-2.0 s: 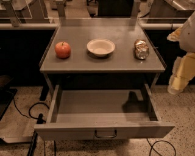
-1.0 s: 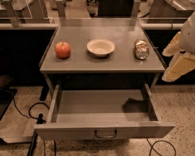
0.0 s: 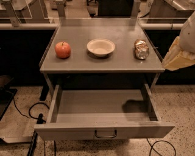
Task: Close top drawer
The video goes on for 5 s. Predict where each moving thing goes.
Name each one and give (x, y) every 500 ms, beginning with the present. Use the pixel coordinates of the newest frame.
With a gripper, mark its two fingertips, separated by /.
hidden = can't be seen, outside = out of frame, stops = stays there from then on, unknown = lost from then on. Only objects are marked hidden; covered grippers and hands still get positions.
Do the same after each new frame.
robot gripper with yellow fingers: (163, 63)/(164, 67) (170, 70)/(171, 73) (173, 87)/(174, 91) (174, 104)/(174, 108) (171, 110)/(172, 113) (163, 122)/(165, 126) (158, 133)/(160, 136) (156, 133)/(158, 137) (150, 136)/(152, 139) (143, 138)/(146, 142) (142, 135)/(144, 138)

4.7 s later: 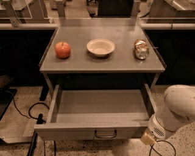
gray drawer with metal handle: (104, 112) (103, 108) (103, 104) (103, 103) (102, 99) (102, 95) (102, 92) (102, 88) (102, 85) (102, 82) (102, 80)
robot gripper with yellow fingers: (141, 139)/(144, 143) (142, 133)/(144, 136) (142, 127)/(144, 130) (143, 126)/(145, 129) (143, 120)/(146, 123) (144, 115)/(146, 118) (143, 109)/(145, 112) (143, 104)/(145, 108) (142, 102)/(145, 105) (141, 98)/(144, 101) (141, 95)/(144, 98)

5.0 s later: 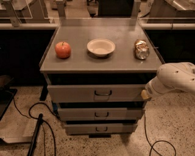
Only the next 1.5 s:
robot gripper with yellow fingers: (141, 95)/(144, 98) (141, 92)/(144, 95) (142, 91)/(144, 94) (147, 97)/(150, 100)

